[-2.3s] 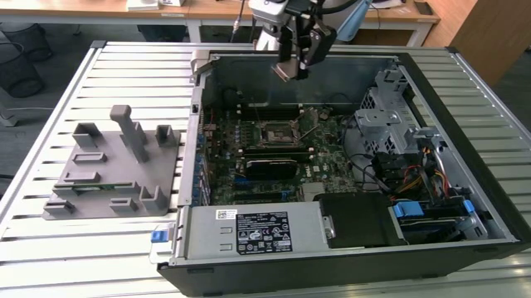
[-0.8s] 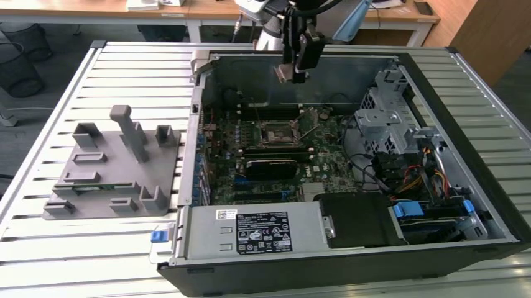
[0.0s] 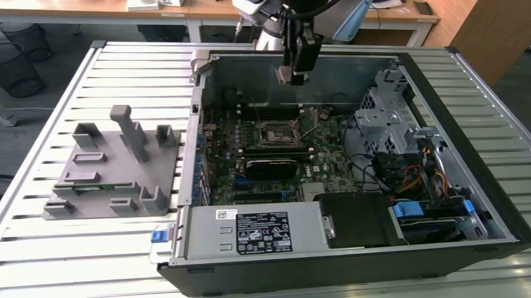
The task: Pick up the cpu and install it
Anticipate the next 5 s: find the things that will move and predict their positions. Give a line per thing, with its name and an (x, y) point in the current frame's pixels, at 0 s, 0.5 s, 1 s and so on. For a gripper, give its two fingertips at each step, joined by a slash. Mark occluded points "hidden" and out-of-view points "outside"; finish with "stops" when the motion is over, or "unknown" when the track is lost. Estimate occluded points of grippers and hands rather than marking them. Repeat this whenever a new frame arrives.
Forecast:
gripper: (296, 83)/(290, 67) (295, 86)/(290, 70) (295, 87)/(290, 71) (295, 88)/(290, 72) (295, 90)/(289, 74) (295, 90)/(289, 74) (295, 91)/(289, 75) stops

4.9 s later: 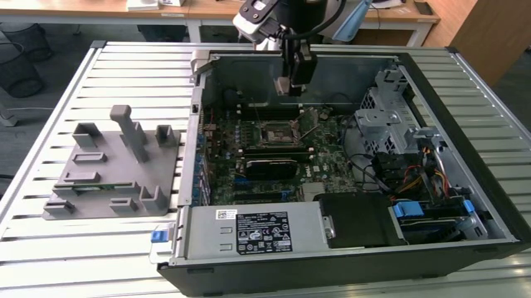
gripper: (294, 94)/(289, 78) (294, 95)/(289, 79) (294, 96)/(288, 80) (294, 97)/(288, 81) (294, 97)/(288, 81) (293, 98)/(288, 82) (293, 98)/(288, 82) (293, 99)/(288, 83) (293, 100)/(288, 84) (293, 102)/(287, 86) (292, 105)/(287, 89)

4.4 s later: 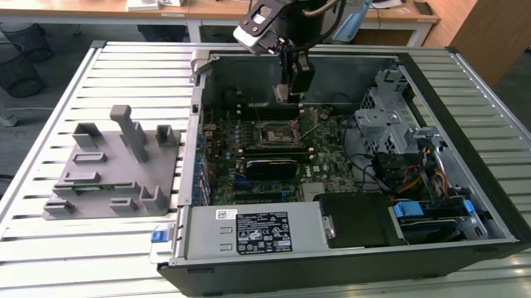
square silver CPU: (288, 94) (287, 96) (287, 98) (286, 101) (286, 103) (285, 106) (285, 108) (284, 111) (283, 113) (283, 116) (282, 119)
gripper: (293, 102)/(288, 86) (292, 105)/(287, 89) (291, 108)/(287, 92) (290, 109)/(286, 94) (289, 113)/(285, 97) (288, 115)/(284, 99) (287, 118)/(284, 102) (287, 121)/(284, 106) (286, 124)/(283, 108) (286, 126)/(283, 111) (285, 129)/(282, 114)

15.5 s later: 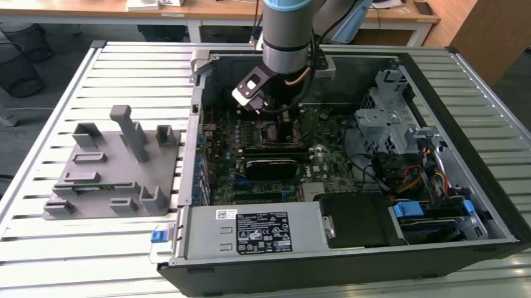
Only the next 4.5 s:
gripper: (281, 140)/(278, 123) (281, 136)/(279, 122) (280, 131)/(279, 125) (279, 127)/(279, 127) (279, 126)/(279, 126) (279, 124)/(279, 124) (280, 122)/(280, 122) (280, 119)/(280, 119) stops

